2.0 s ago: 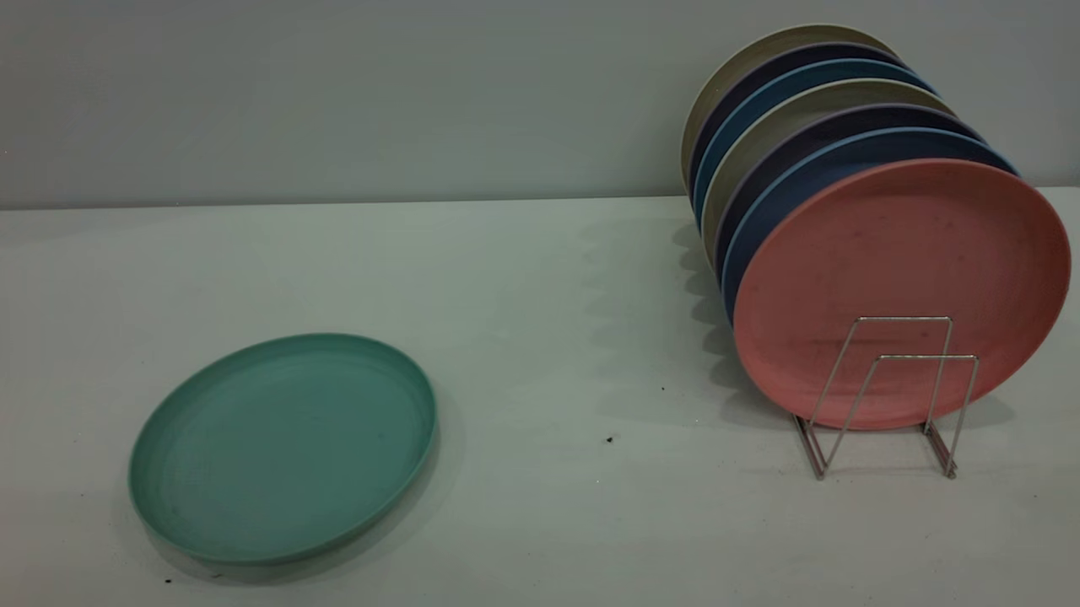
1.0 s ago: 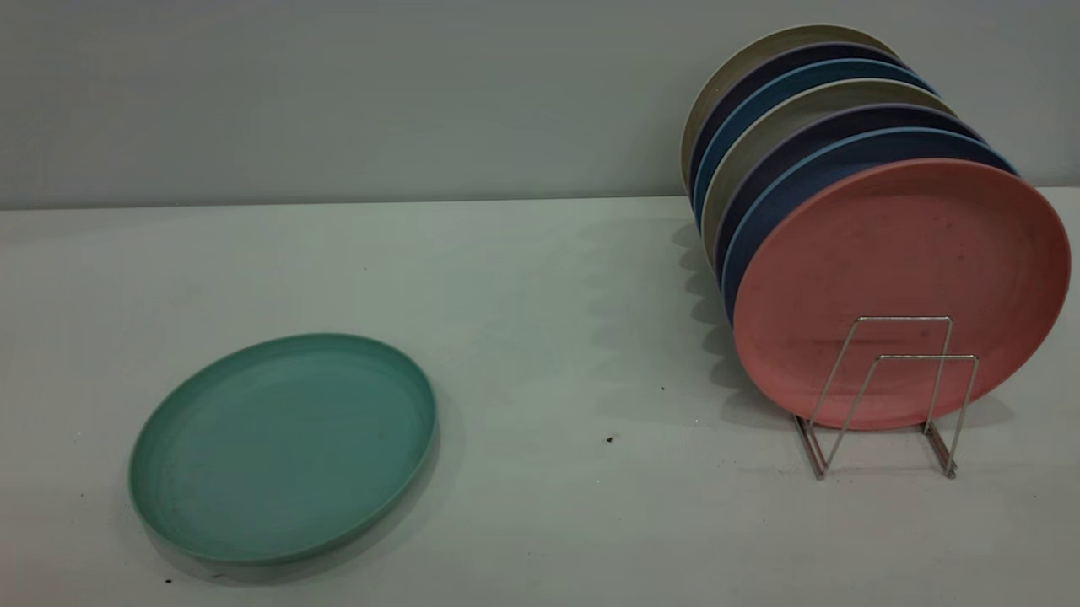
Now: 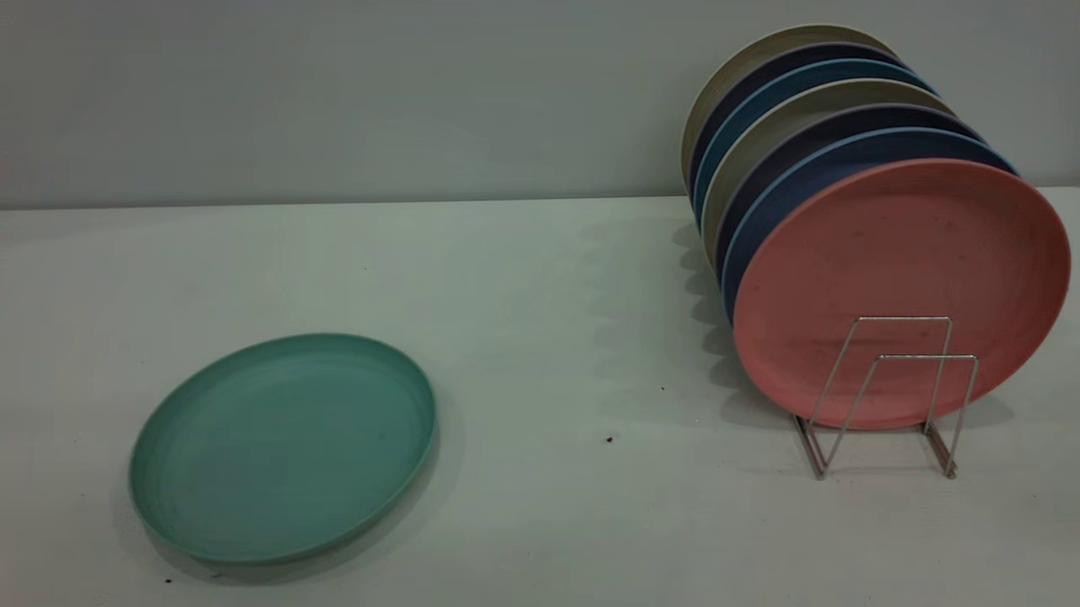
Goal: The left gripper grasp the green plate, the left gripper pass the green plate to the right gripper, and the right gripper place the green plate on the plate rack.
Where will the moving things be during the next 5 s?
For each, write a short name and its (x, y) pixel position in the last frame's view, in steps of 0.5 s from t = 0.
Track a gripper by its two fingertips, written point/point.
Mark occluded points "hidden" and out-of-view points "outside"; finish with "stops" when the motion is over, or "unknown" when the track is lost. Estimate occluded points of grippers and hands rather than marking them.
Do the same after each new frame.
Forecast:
green plate: (283, 447) (283, 447) (283, 447) (283, 447) (283, 447) (283, 447) (295, 449) (313, 449) (385, 368) (407, 335) (481, 327)
robot's left gripper: outside outside outside outside/(64, 378) (106, 400)/(170, 395) (144, 452)/(203, 443) (182, 453)/(198, 449) (209, 426)/(213, 425) (297, 309)/(298, 309) (320, 274)/(321, 274) (388, 266)/(389, 266)
robot's right gripper: outside outside (732, 180)/(797, 163) (532, 274)/(596, 259) (500, 284)/(562, 271) (501, 297)/(562, 283) (515, 383)/(575, 372) (549, 286)/(599, 293) (545, 224)/(589, 233) (543, 265)/(586, 272) (532, 278)/(571, 290)

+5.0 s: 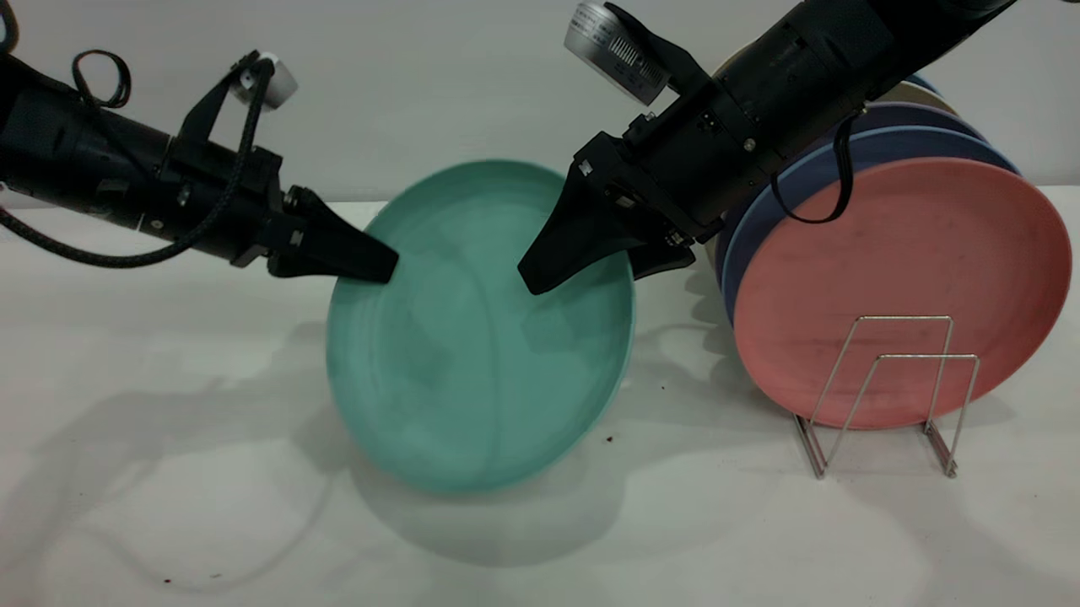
green plate: (481, 327) (479, 322) (474, 320) (507, 298) (598, 219) (845, 128) (897, 202) (912, 177) (932, 165) (924, 193) (917, 218)
robot's left gripper: (388, 266)/(389, 266) (391, 262)/(392, 262) (381, 261)/(401, 261) (312, 257)/(334, 246) (228, 174)/(249, 167) stops
robot's right gripper: (532, 278)/(571, 290) (549, 289)/(564, 293) (551, 290)/(564, 291) (594, 259)/(599, 255) (668, 160)/(669, 153) (926, 6)/outside (957, 136)/(957, 124) (975, 118)/(972, 105) (1033, 70)/(1032, 57) (994, 128)/(994, 116) (993, 132)/(993, 120)

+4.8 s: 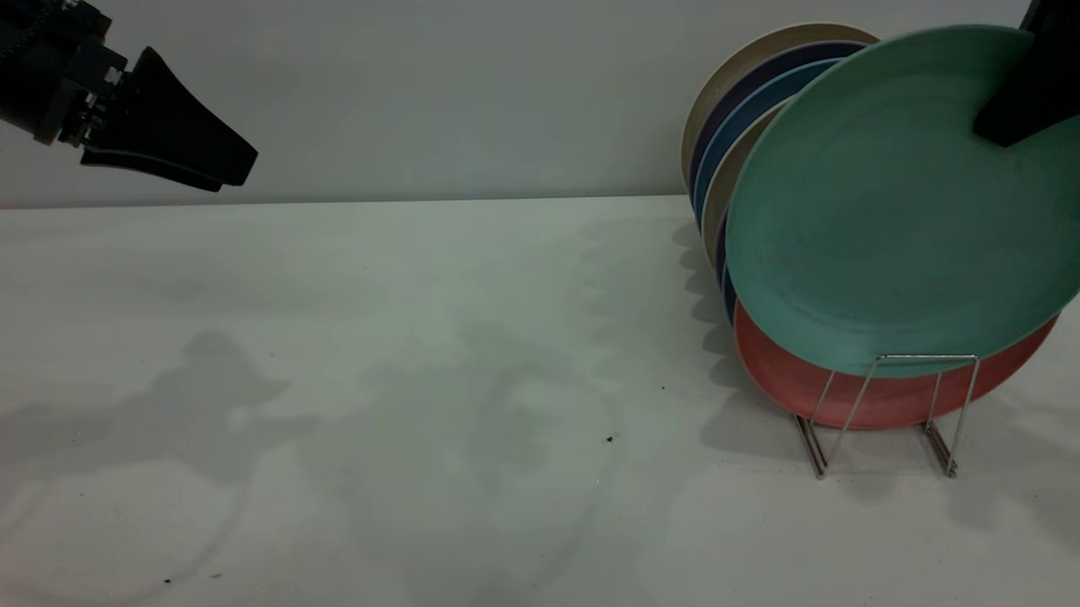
green plate: (921, 201) (909, 254) (921, 306) (925, 328) stops
robot's left gripper: (225, 174)/(248, 167) (225, 174)/(248, 167) (226, 174)/(248, 167) (200, 116)/(222, 100) outside outside outside outside outside outside outside
robot's right gripper: (993, 131)/(992, 120) (991, 147)/(992, 115) (1002, 131)/(1004, 89) outside outside outside outside outside outside outside outside

